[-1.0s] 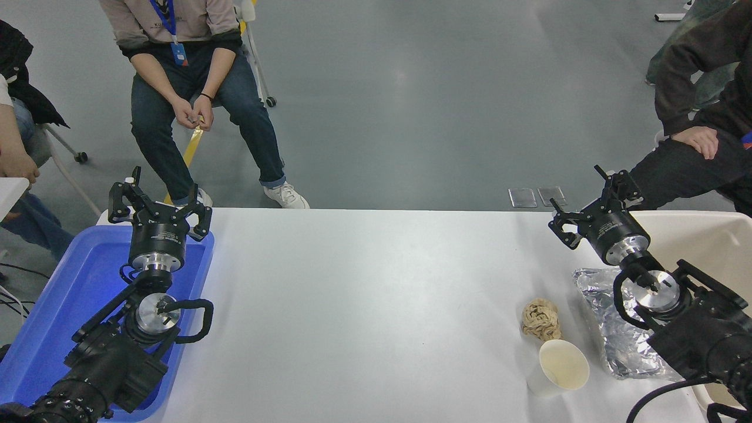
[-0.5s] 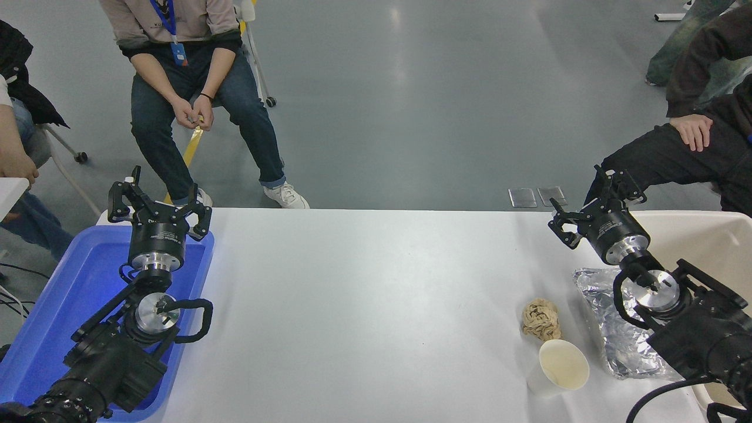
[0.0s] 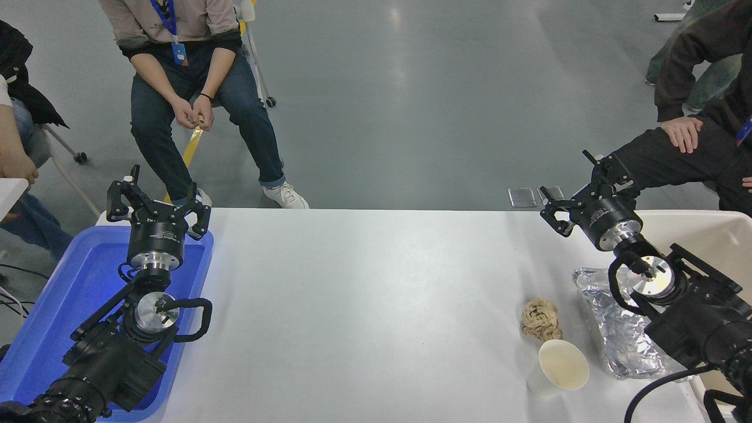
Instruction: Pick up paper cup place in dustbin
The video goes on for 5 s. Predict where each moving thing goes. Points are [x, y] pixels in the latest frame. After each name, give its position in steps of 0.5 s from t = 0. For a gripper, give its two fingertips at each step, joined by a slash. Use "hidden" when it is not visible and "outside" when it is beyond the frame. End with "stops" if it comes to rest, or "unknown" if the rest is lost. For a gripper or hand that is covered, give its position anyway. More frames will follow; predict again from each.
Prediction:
white paper cup: [558, 368] [558, 368] [558, 368] [558, 368] [558, 368] [558, 368] [558, 368] [558, 368] [558, 368] [556, 366] [566, 333]
robot's right gripper: [579, 154]/[542, 188] [555, 123]/[544, 170] [537, 162]/[573, 185] [561, 244]/[616, 239] [562, 255]/[629, 255] [558, 277]/[622, 275] [555, 341]/[607, 337] [552, 359]/[598, 354] [566, 369]/[590, 364] [571, 373]/[571, 373] [585, 334]/[585, 334]

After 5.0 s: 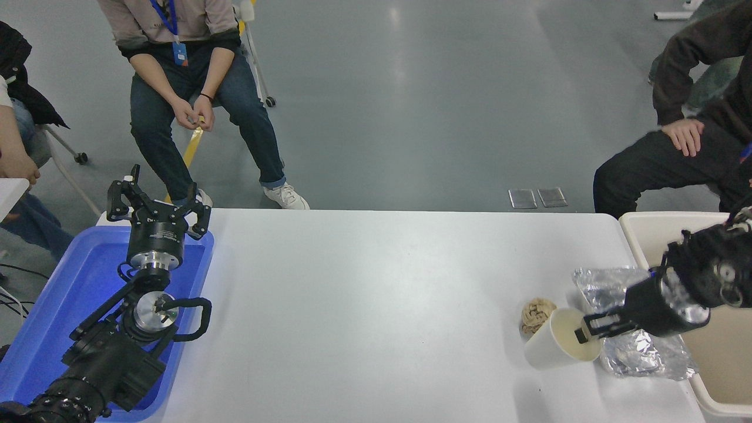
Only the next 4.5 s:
white paper cup: [563, 338] [616, 256] [686, 236] hidden hidden [705, 311] hidden hidden hidden hidden
robot's right gripper: [582, 340]/[582, 340] [641, 248]/[641, 248] [702, 225]/[702, 225] outside outside [739, 300]/outside [727, 290]/outside [675, 248]/[733, 246] [580, 249]/[636, 246] [526, 249]/[585, 247]

